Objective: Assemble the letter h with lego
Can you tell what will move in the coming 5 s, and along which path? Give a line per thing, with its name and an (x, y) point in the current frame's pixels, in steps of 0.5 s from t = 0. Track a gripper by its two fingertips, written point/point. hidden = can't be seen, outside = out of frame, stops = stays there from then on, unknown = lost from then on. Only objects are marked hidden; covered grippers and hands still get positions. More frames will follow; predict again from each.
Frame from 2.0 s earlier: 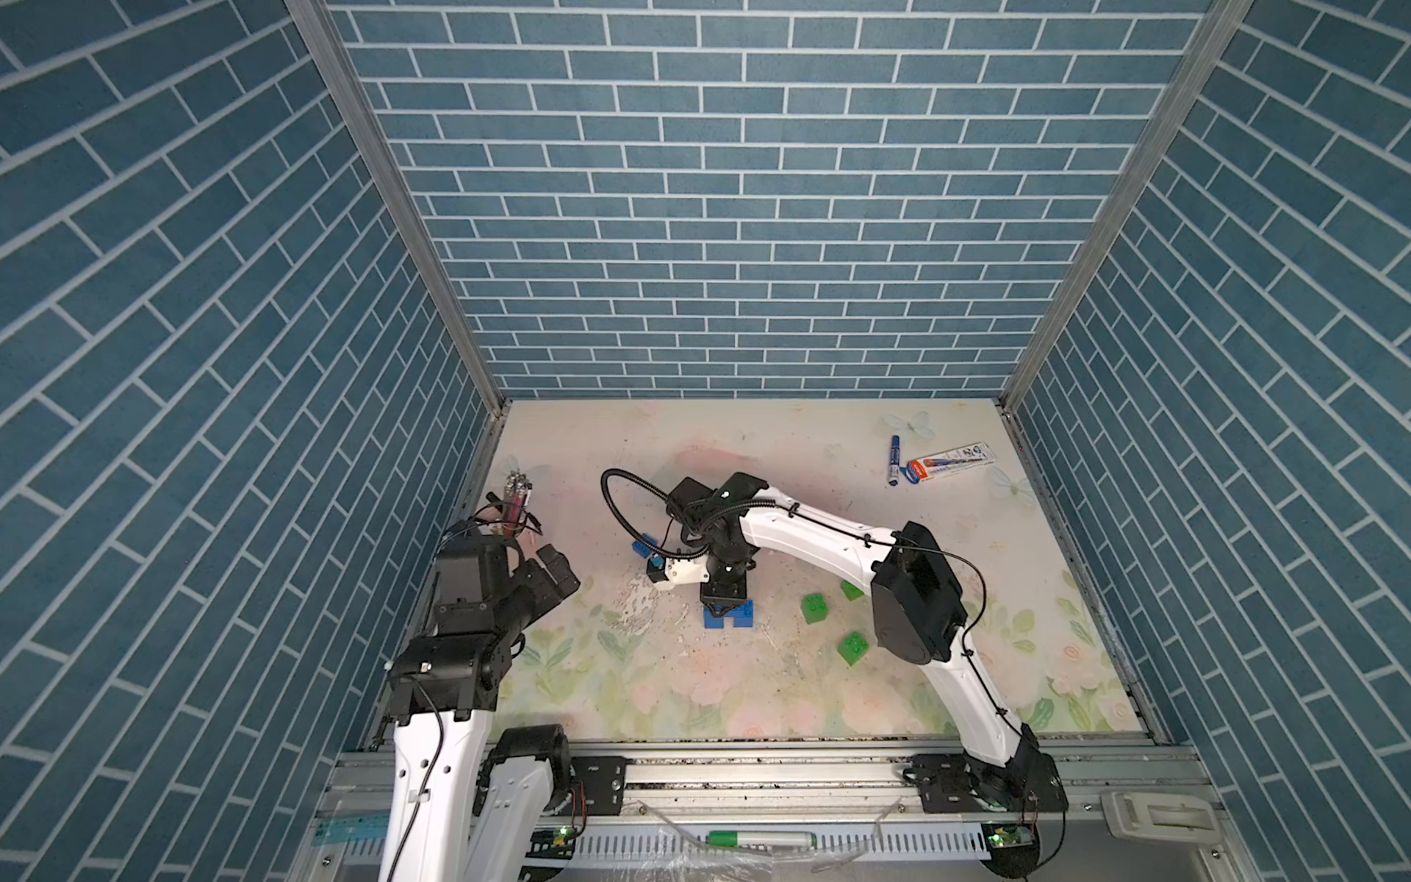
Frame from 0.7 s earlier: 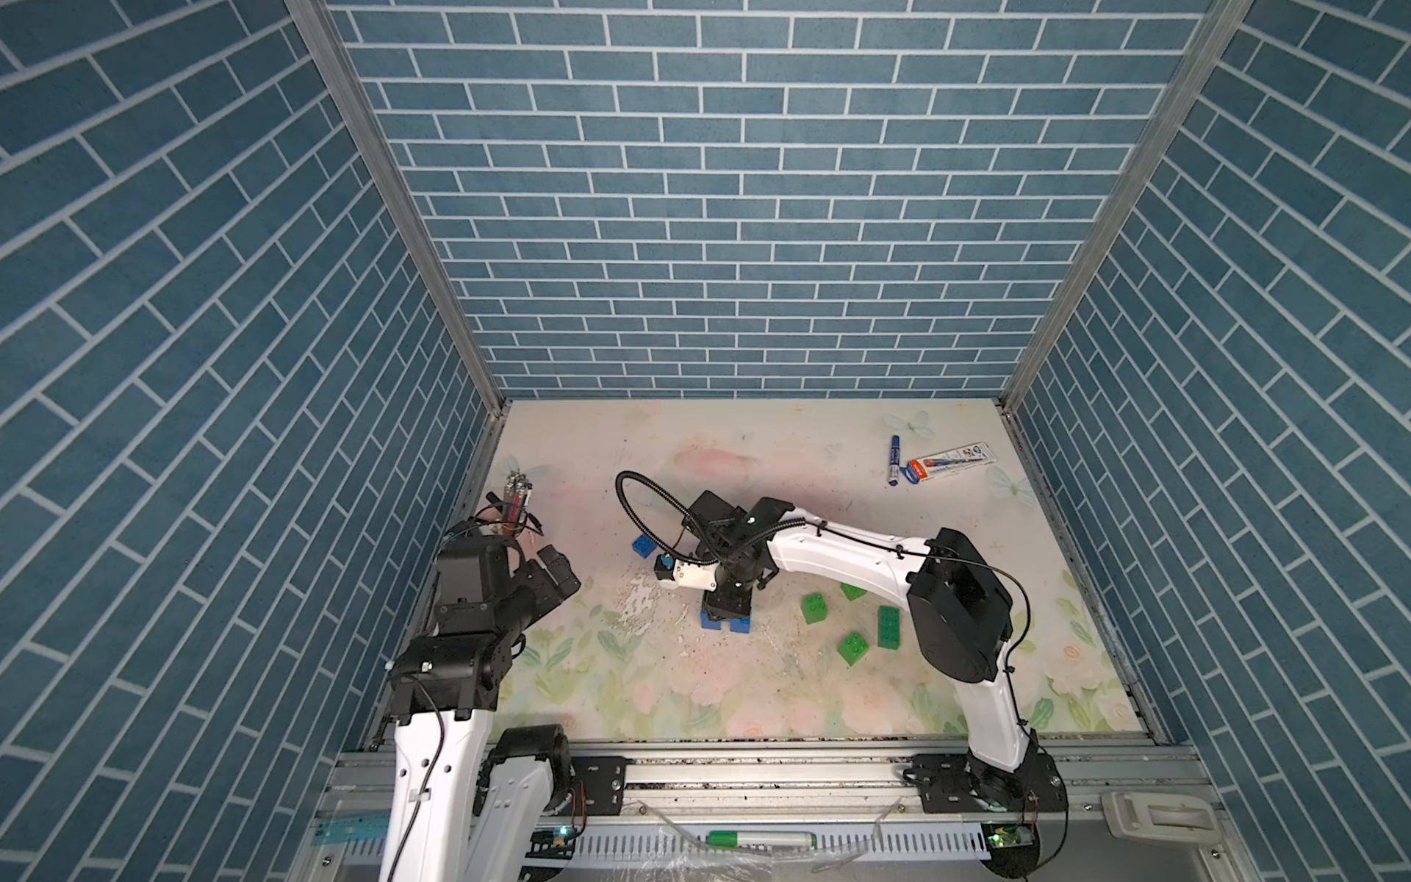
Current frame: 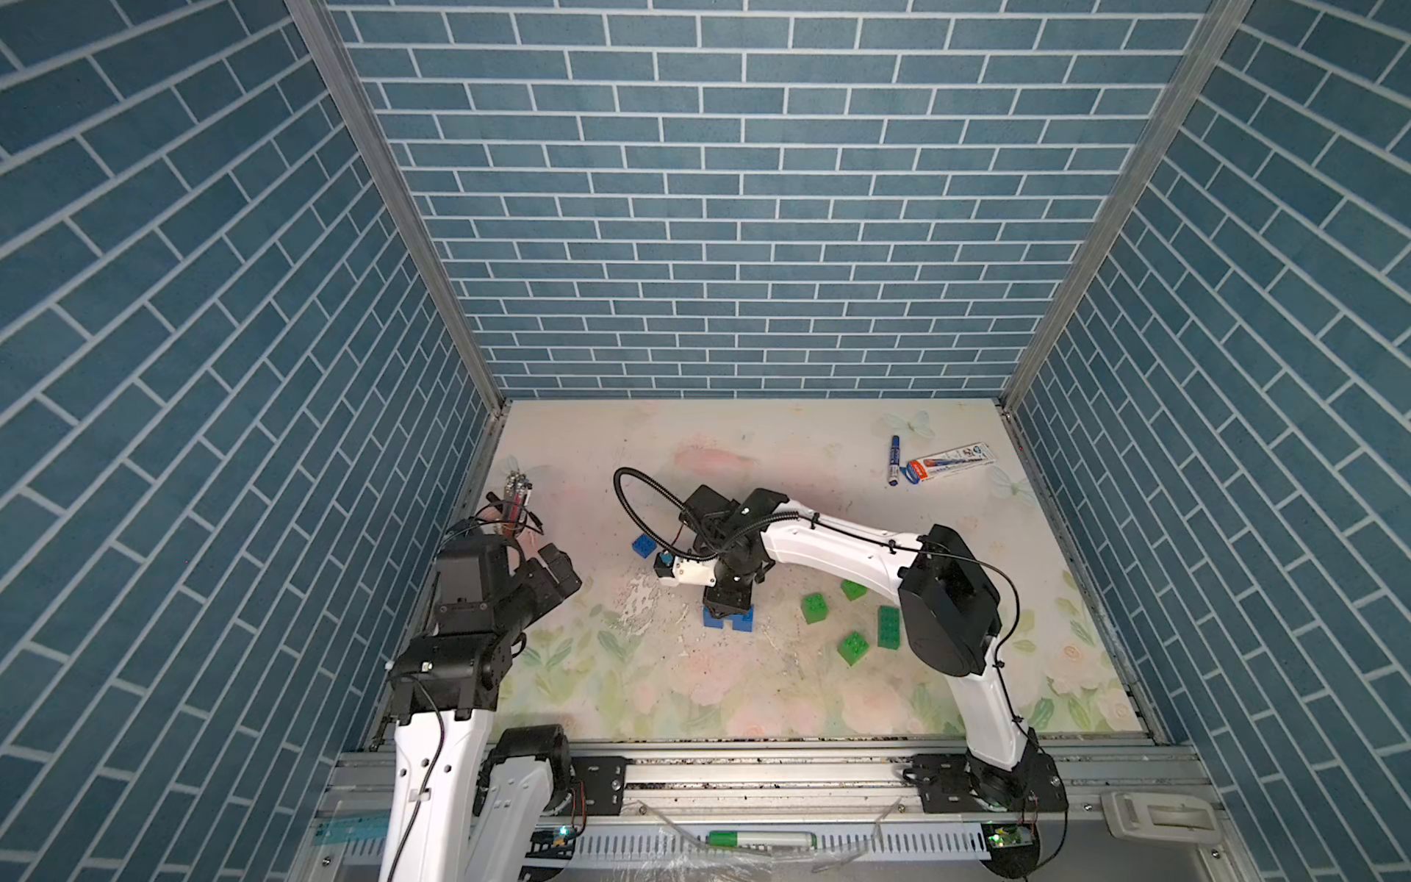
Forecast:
robot's left gripper: (513, 596)/(567, 558) (512, 596)/(566, 558) (511, 596)/(565, 558) (511, 596)/(565, 558) (511, 597)/(565, 558) (527, 597)/(580, 560) (584, 576)/(639, 548) (619, 553)/(664, 523) (630, 551)/(664, 527) stops
robot's right gripper: (716, 614)/(718, 597) (716, 615)/(718, 597) (716, 615)/(718, 597) (718, 616)/(721, 592) (716, 618)/(722, 579) (715, 543)/(748, 487) (817, 569)/(869, 543) (849, 590)/(904, 568) (895, 600)/(955, 580) stops

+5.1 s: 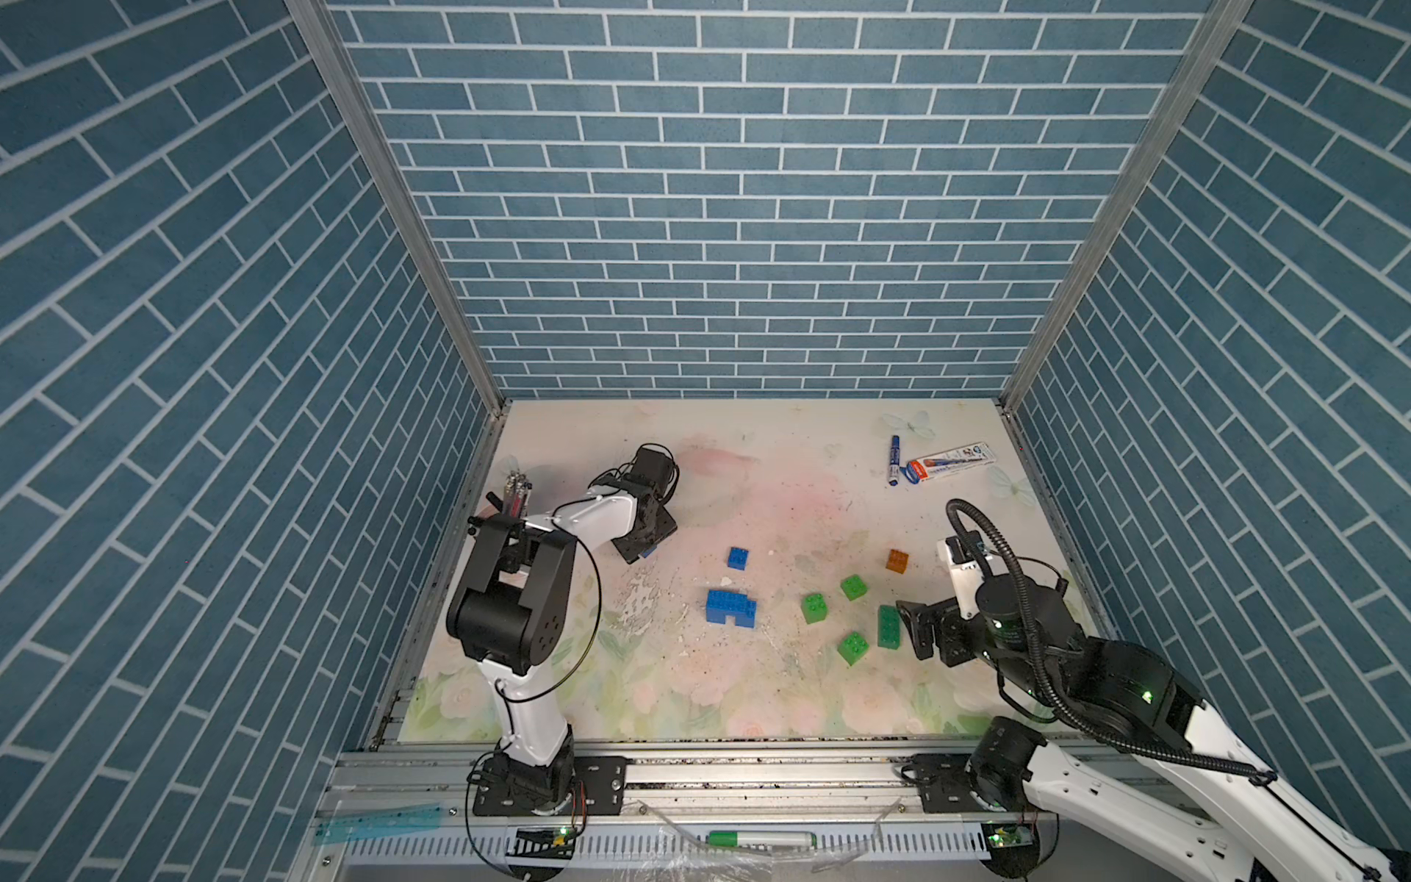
robot's left gripper: (634, 548)/(658, 530) (633, 551)/(654, 536) (636, 549)/(652, 538) (644, 543)/(660, 535) (691, 583)/(710, 582) (705, 599)/(724, 601) stops

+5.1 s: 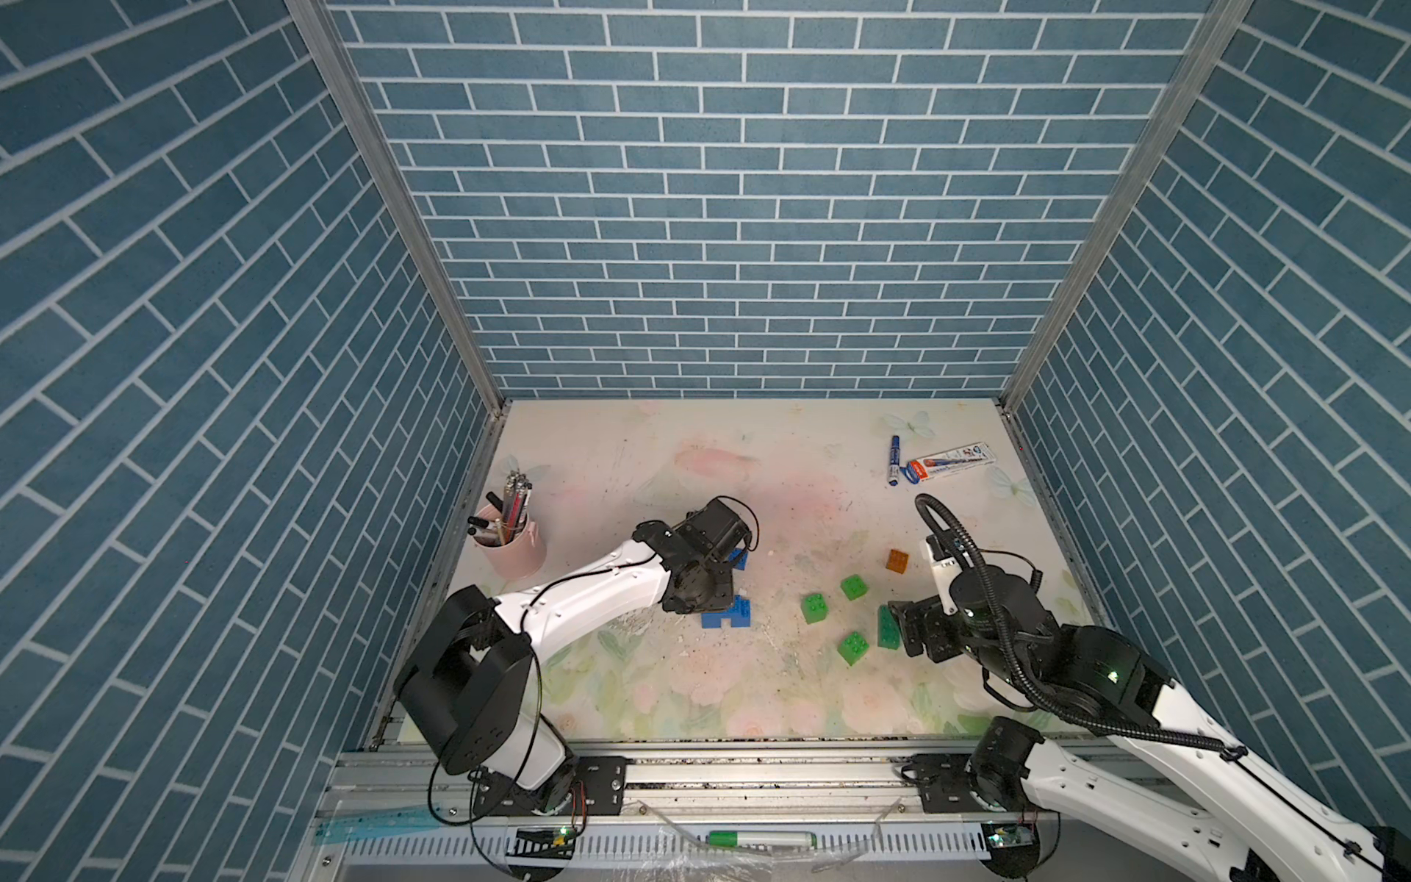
robot's left gripper: (701, 599)/(720, 598) (701, 601)/(720, 599) (702, 602)/(721, 601) (701, 606)/(720, 605) (702, 607)/(720, 606) (693, 605)/(726, 605) (682, 595)/(731, 600) (703, 558)/(755, 569) (721, 548)/(763, 558) (724, 553)/(753, 560) (728, 553)/(746, 557)

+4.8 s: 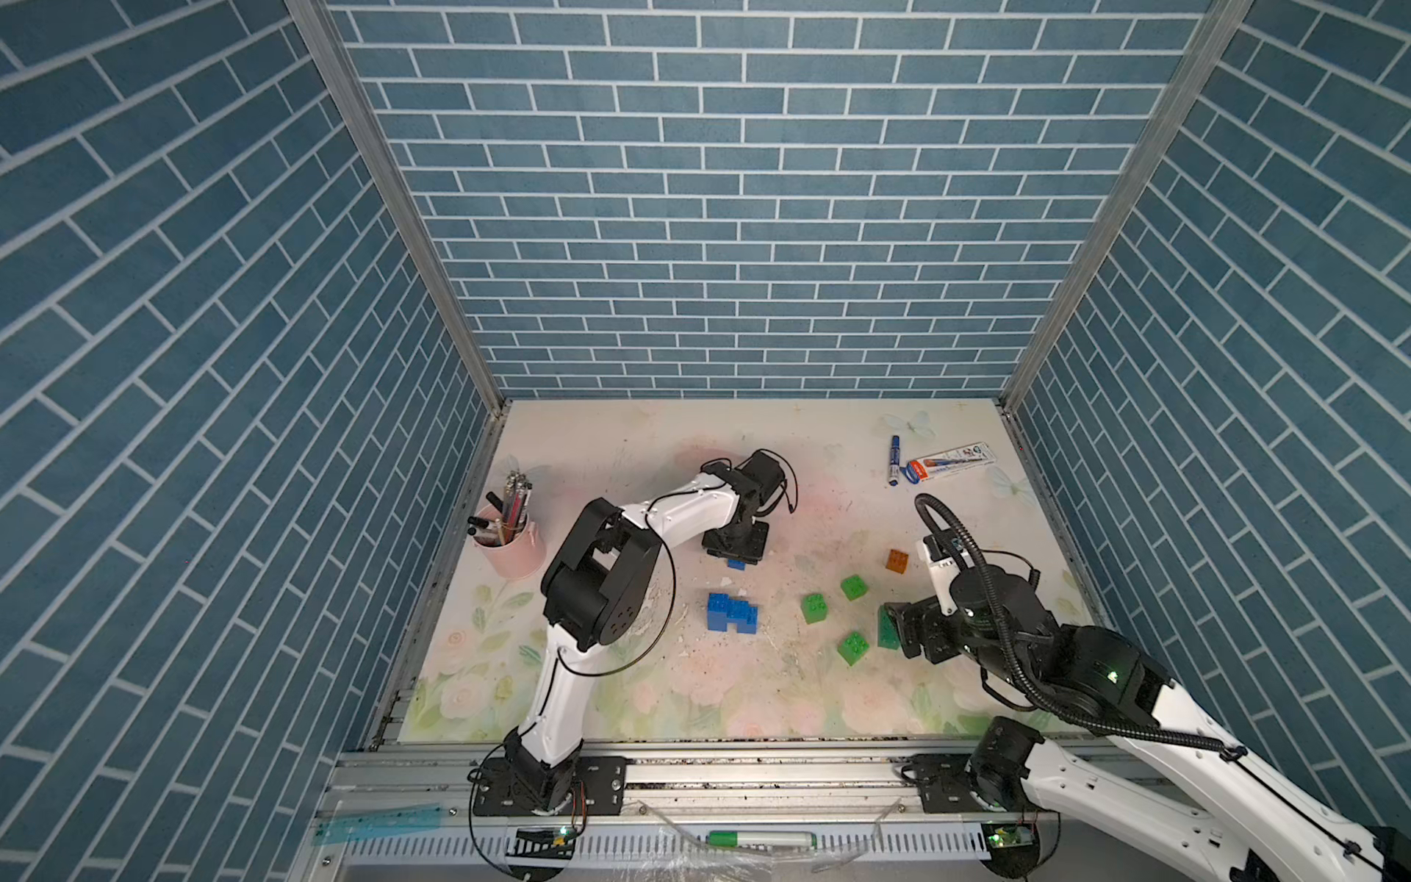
small blue lego brick: (736, 558) (734, 558) hidden (701, 589) (712, 595) hidden hidden hidden hidden hidden hidden
robot's left gripper: (727, 553)/(749, 557) (729, 553)/(745, 556) (720, 526)/(737, 529) (693, 581)/(712, 583) (705, 596)/(724, 597) stops

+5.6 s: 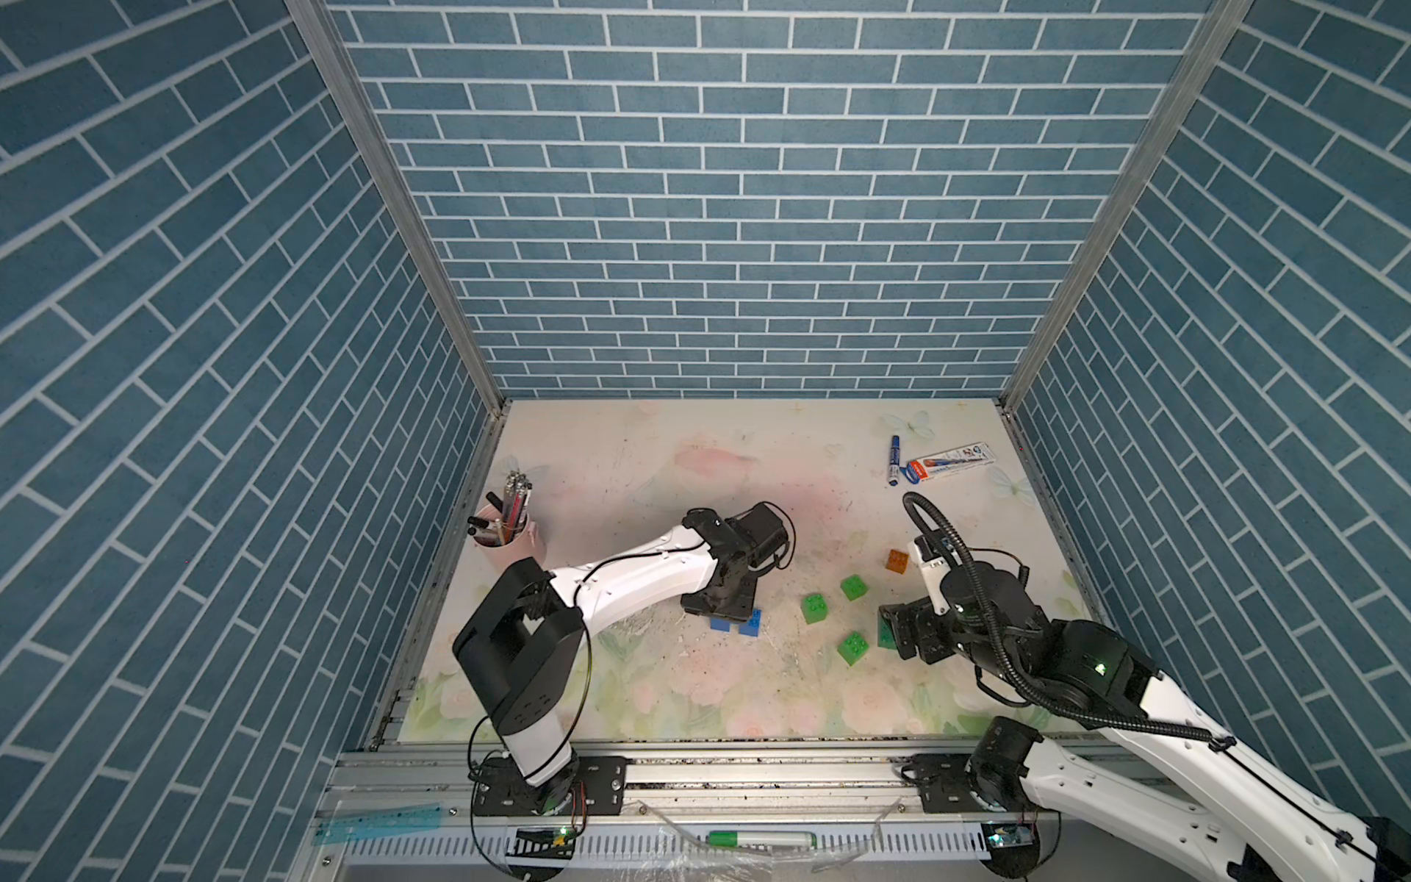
blue lego assembly: (736, 617) (736, 617) hidden hidden (736, 617) (739, 617) (739, 617) (735, 615) (717, 605) (691, 591) (681, 585)
robot's left gripper: (707, 606)/(734, 611) (700, 594)/(745, 604) (700, 613)/(757, 629) (697, 601)/(753, 610) (709, 601)/(749, 606) (714, 602)/(740, 605) (712, 606)/(734, 608) (709, 606)/(728, 607) (692, 584)/(712, 584) (656, 557)/(676, 558) (664, 555)/(683, 556)

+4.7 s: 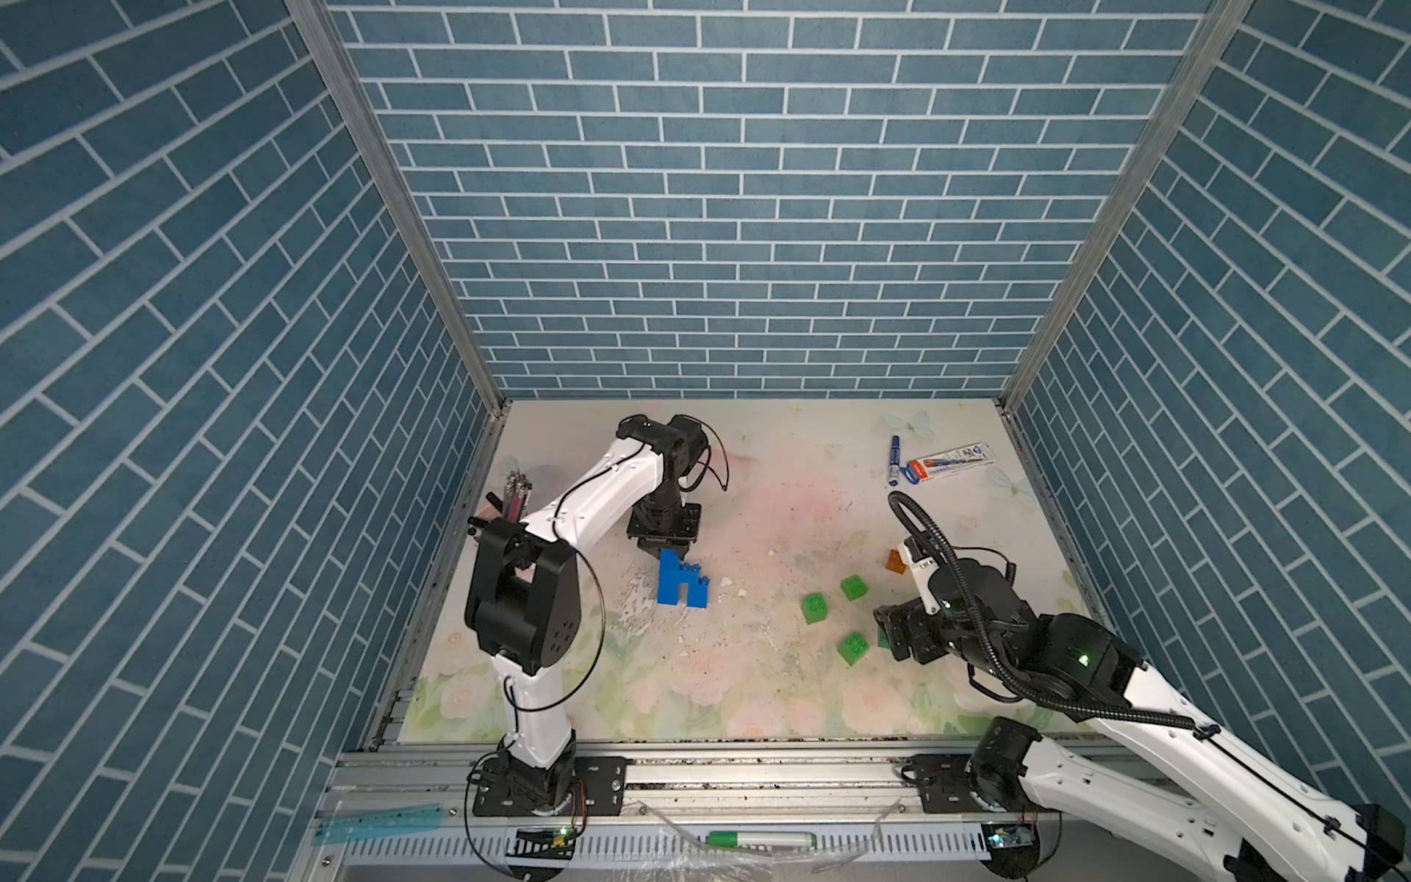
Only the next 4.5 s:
robot's left gripper: (662, 556)/(681, 557) (661, 556)/(679, 556) (660, 556)/(684, 556) (653, 541)/(689, 541) (604, 513)/(665, 515) (569, 529)/(633, 530) (579, 527)/(642, 534) stops
robot's right gripper: (876, 612)/(928, 591) (874, 614)/(925, 593) (872, 618)/(922, 594) (872, 618)/(922, 594) (863, 618)/(916, 595) (827, 612)/(869, 600) (809, 601)/(844, 594) (803, 598)/(834, 592) (802, 601)/(829, 596) (801, 606)/(822, 602)

